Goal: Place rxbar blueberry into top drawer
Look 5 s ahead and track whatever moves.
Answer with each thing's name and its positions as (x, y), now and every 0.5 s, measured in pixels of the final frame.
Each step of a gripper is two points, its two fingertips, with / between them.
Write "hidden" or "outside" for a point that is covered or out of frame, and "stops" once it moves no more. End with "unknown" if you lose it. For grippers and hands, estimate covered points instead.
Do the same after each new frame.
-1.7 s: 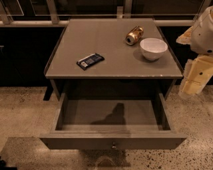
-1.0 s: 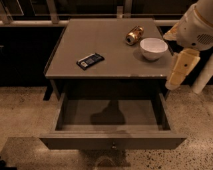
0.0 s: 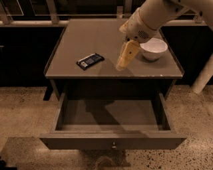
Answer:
robot gripper: (119, 69)/(120, 29) (119, 69)/(121, 31) (114, 68)/(116, 34) (107, 66)/(110, 37) (104, 67)/(106, 40) (101, 67)/(104, 42) (99, 68)/(102, 45) (96, 69)/(99, 47) (94, 68)/(97, 47) (92, 66)/(95, 48) (91, 64)/(94, 49)

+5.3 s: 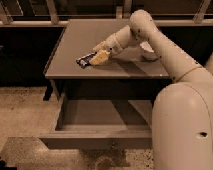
dark blue RXBAR blueberry bar: (90, 60) (91, 58) (97, 60) (102, 64) (106, 72) (112, 81) (121, 94) (124, 100) (126, 104) (128, 107) (129, 109)
robot gripper: (91, 63)/(93, 50) (93, 61)/(94, 51) (98, 62)/(99, 54) (102, 67)/(104, 59) (105, 75)/(110, 66) (111, 86)/(118, 75) (119, 99)/(127, 89) (123, 105)/(130, 96) (124, 108)/(131, 99) (127, 110)/(134, 103) (128, 111)/(135, 105)

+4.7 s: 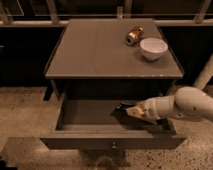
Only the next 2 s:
dark blue RXBAR blueberry bar: (128, 108) (129, 109) (128, 113) (127, 118) (126, 124)
robot gripper: (127, 111)/(135, 104) (128, 112)/(135, 105) (126, 114)/(134, 106) (123, 117)/(134, 107) (120, 120)/(134, 108)

